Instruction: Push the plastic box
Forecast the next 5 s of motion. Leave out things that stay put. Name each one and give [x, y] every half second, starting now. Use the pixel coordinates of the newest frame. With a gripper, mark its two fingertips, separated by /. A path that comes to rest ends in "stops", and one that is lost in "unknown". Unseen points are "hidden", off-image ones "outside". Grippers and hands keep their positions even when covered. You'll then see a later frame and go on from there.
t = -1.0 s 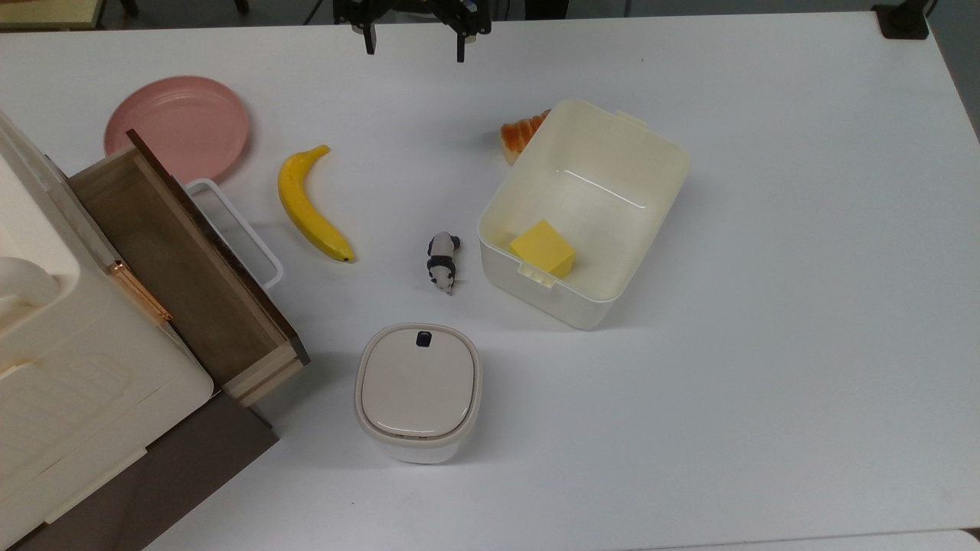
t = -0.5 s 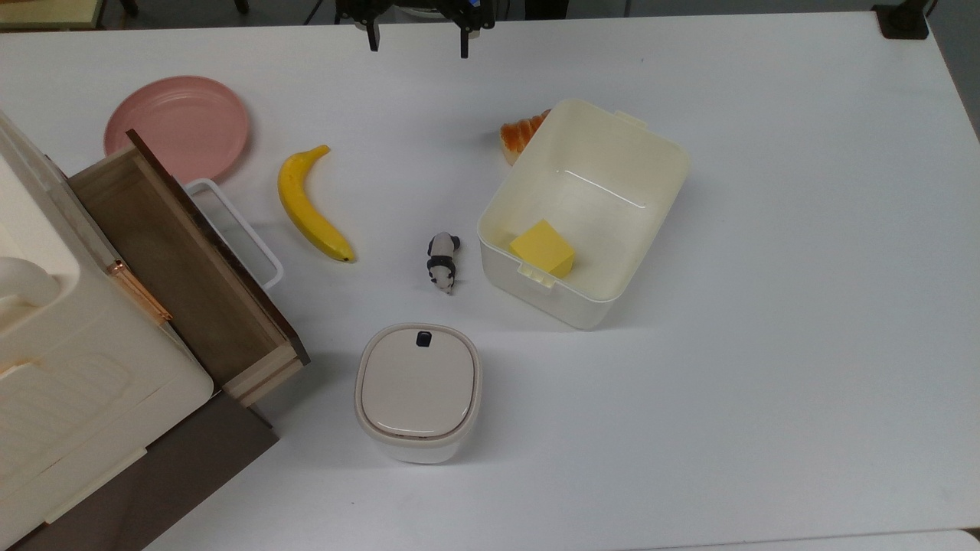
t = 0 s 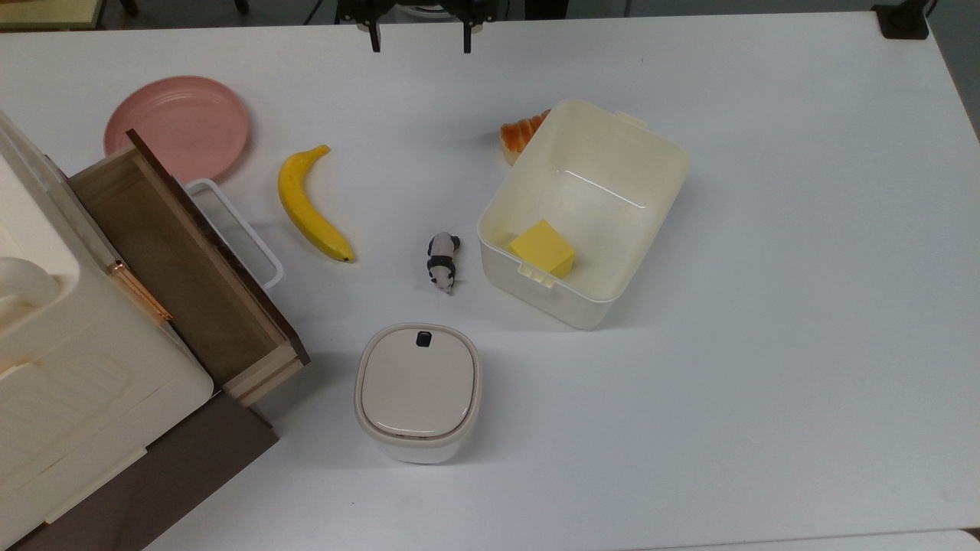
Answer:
translucent plastic box: [582, 213] [582, 213] [582, 213] [582, 213] [584, 214] [599, 224] [627, 242] [647, 250] stops
yellow block: [542, 249] [542, 249] [542, 249] [542, 249] [544, 251] [555, 259] [583, 277] [602, 285] stops
gripper: [382, 47]/[462, 48] [414, 70]/[483, 46] [434, 119]/[484, 77] [468, 161]/[510, 118] [478, 177]/[518, 133] [505, 195]/[543, 151] [536, 222]/[570, 177] [557, 224]/[589, 178] [485, 140]/[528, 95] [384, 63]/[443, 25] [378, 38]/[457, 32]

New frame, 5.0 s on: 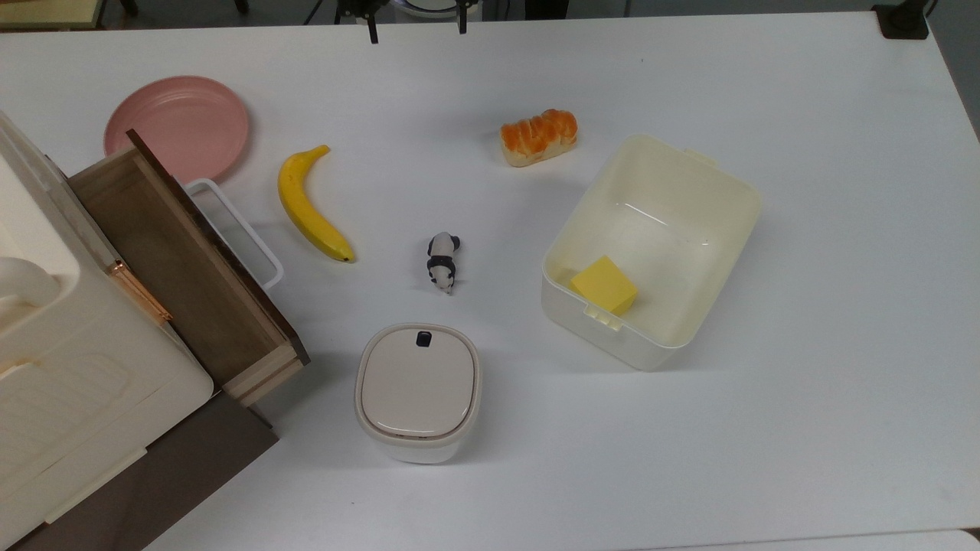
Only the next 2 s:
gripper: [378, 39]/[457, 31] [375, 45]/[455, 49] [379, 51]/[458, 55] [374, 62]/[455, 65] [372, 60]/[454, 63]

